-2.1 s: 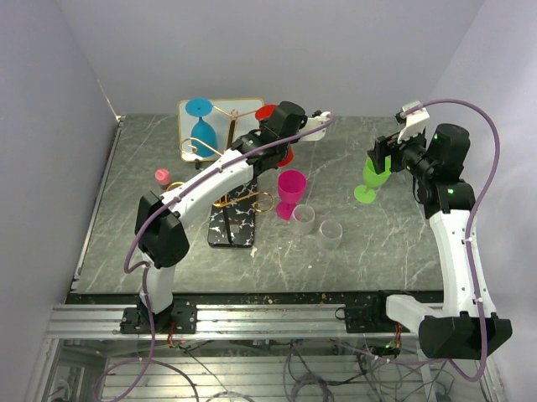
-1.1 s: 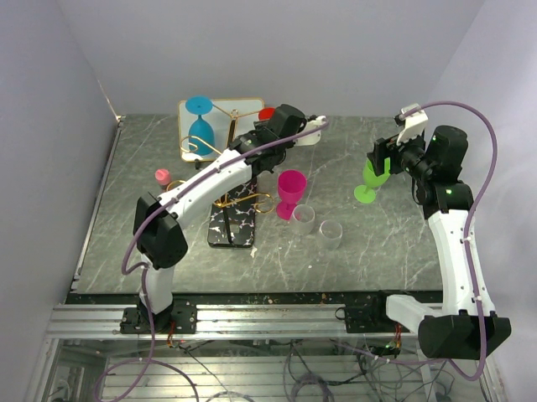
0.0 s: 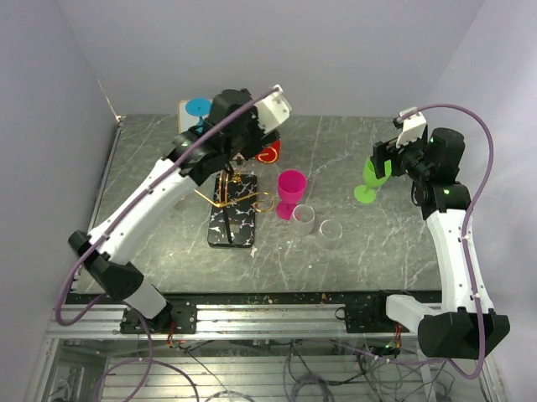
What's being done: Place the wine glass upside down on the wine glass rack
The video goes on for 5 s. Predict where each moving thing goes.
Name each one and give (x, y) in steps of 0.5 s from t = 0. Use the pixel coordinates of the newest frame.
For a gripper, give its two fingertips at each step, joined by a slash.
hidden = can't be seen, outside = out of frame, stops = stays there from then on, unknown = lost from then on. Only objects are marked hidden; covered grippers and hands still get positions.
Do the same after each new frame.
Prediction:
green wine glass: (373, 178) (373, 178) (373, 177) (374, 177) (382, 167) (389, 158) (381, 146) (365, 126) (347, 115) (339, 111) (336, 112)
robot's left gripper: (237, 112)/(257, 137) (210, 124)/(237, 148) (184, 129)/(215, 151) (182, 130)/(212, 150) (182, 130)/(212, 151) (162, 136)/(195, 150) (158, 147)/(191, 162) (182, 133)/(209, 146) (229, 107)/(252, 118) (273, 118)/(292, 126) (291, 122)/(302, 127)
robot's right gripper: (372, 157)/(400, 145) (389, 162)/(416, 157) (394, 161)/(408, 159) (390, 163)/(400, 161) (389, 166)/(390, 166) (406, 152)/(407, 151) (402, 146)/(404, 146) (392, 112)/(393, 111) (378, 96)/(379, 95) (364, 97)/(365, 96) (361, 98)/(362, 97)

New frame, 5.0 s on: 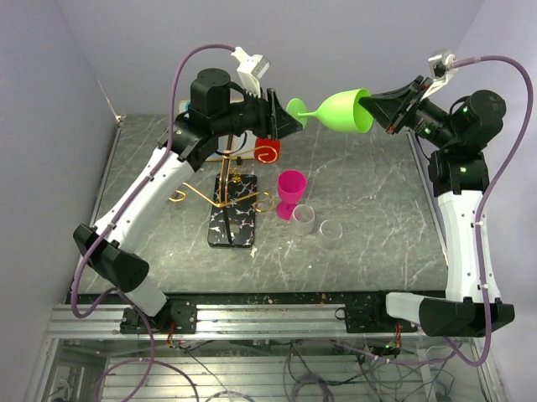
green wine glass: (336, 111) (335, 115) (331, 119) (301, 118) (257, 120) (180, 121) (139, 141) (149, 167) (171, 182) (192, 180) (212, 173)
robot's left gripper: (291, 122)/(302, 127) (295, 123)/(298, 124) (295, 121)/(295, 121) (269, 111)/(269, 111) (215, 110)/(215, 110) (127, 117)/(127, 117) (95, 136)/(95, 136) (122, 146)/(122, 146) (159, 157)/(159, 157) (185, 150)/(185, 150) (204, 143)/(204, 143)
robot's right gripper: (361, 98)/(362, 97) (360, 100)/(361, 100) (359, 105)/(361, 103) (352, 117)/(372, 96) (353, 132)/(377, 107) (346, 168)/(367, 149) (350, 169)/(371, 153) (348, 170)/(369, 154) stops

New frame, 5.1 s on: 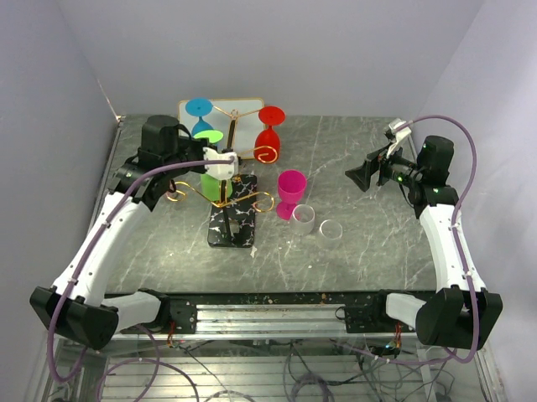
green wine glass: (215, 172) (205, 163) (197, 163) (194, 168) stops
robot's left gripper: (205, 142)/(205, 142) (192, 133)/(192, 133) (184, 135)/(184, 136) (182, 141)/(182, 142) (183, 144)/(184, 145) (187, 146)/(188, 149) (189, 150)/(190, 156) (188, 146)/(191, 167) (180, 146)/(187, 173) (140, 132)/(169, 156) (130, 142)/(166, 154)
robot's right gripper: (346, 171)/(367, 156) (346, 172)/(366, 156) (346, 172)/(366, 156) (346, 172)/(366, 156) (346, 172)/(366, 156) (346, 172)/(366, 157) (346, 172)/(366, 156) (346, 172)/(367, 157) (347, 172)/(368, 158) (350, 169)/(371, 156) (320, 169)/(338, 152)

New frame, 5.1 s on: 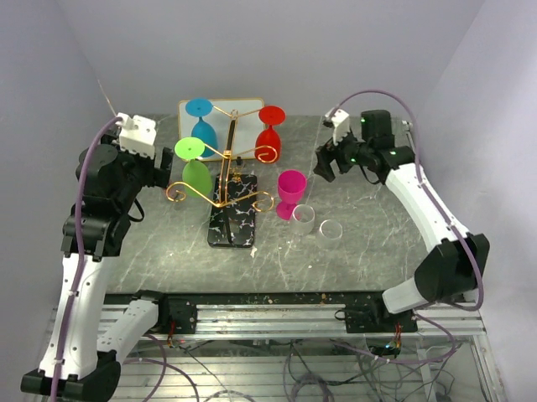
pink wine glass: (290, 192) (290, 192) (291, 192) (294, 193) (316, 154) (339, 112) (318, 102) (305, 113) (302, 118) (302, 124) (293, 127)
robot's left gripper: (130, 146)/(167, 157) (126, 148)/(162, 156) (126, 147)/(162, 156) (127, 146)/(162, 155) (137, 135)/(172, 147) (167, 126)/(196, 138) (221, 115)/(243, 126) (251, 120)/(265, 125) (263, 123)/(267, 125) (264, 123)/(264, 123) (254, 123)/(254, 123)
robot's right gripper: (315, 170)/(332, 154) (305, 169)/(319, 158) (300, 175)/(309, 168) (302, 178)/(303, 177) (351, 144)/(352, 144) (377, 97)/(378, 96) (342, 88)/(343, 87) (328, 100)/(329, 99) (324, 104)/(325, 103) (324, 107)/(326, 104) (319, 122)/(339, 97)

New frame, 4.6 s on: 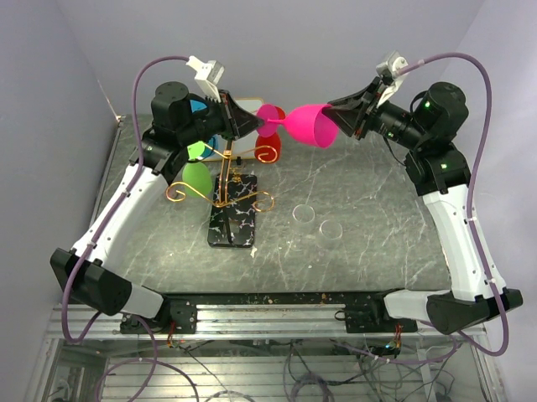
pink wine glass: (302, 125) (291, 128) (269, 124) (273, 138) (286, 154) (287, 167) (281, 180) (272, 184) (263, 183) (257, 180) (260, 173)
robot's left gripper: (264, 123)/(264, 123) (252, 121)/(252, 121) (226, 117)/(226, 117) (228, 114)/(228, 114) (258, 128)/(258, 128) (275, 140)/(275, 140) (276, 154)/(276, 154) (273, 163)/(273, 163) (263, 163)/(263, 163) (255, 154)/(255, 154) (258, 149)/(258, 149)
robot's right gripper: (323, 108)/(327, 103) (320, 123)/(341, 97) (350, 124)/(384, 101) (373, 152)/(408, 142) (385, 171)/(417, 167) (380, 174)/(410, 170) stops

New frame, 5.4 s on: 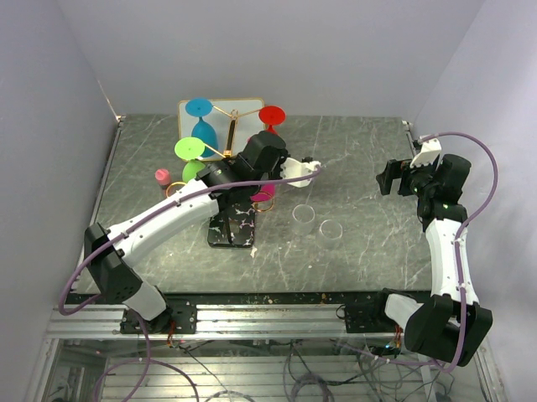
clear wine glass: (329, 237) (329, 237) (329, 237) (329, 237) (329, 237) (329, 237) (329, 237) (329, 237) (329, 237) (329, 237) (340, 225)
robot's left gripper: (262, 148)/(262, 148) (269, 149)/(269, 149) (276, 153)/(275, 154) (274, 158)/(274, 158) (269, 161)/(269, 162) (267, 165)/(266, 174) (267, 159)/(264, 181) (235, 131)/(246, 165) (196, 123)/(215, 155) (185, 121)/(207, 152) (181, 126)/(205, 155)
robot's right gripper: (378, 176)/(407, 171) (378, 176)/(407, 171) (378, 176)/(407, 171) (378, 176)/(407, 171) (377, 178)/(405, 171) (377, 182)/(404, 169) (363, 204)/(381, 185) (339, 213)/(351, 194) (330, 223)/(337, 207) (331, 225)/(334, 218) (343, 215)/(343, 214)

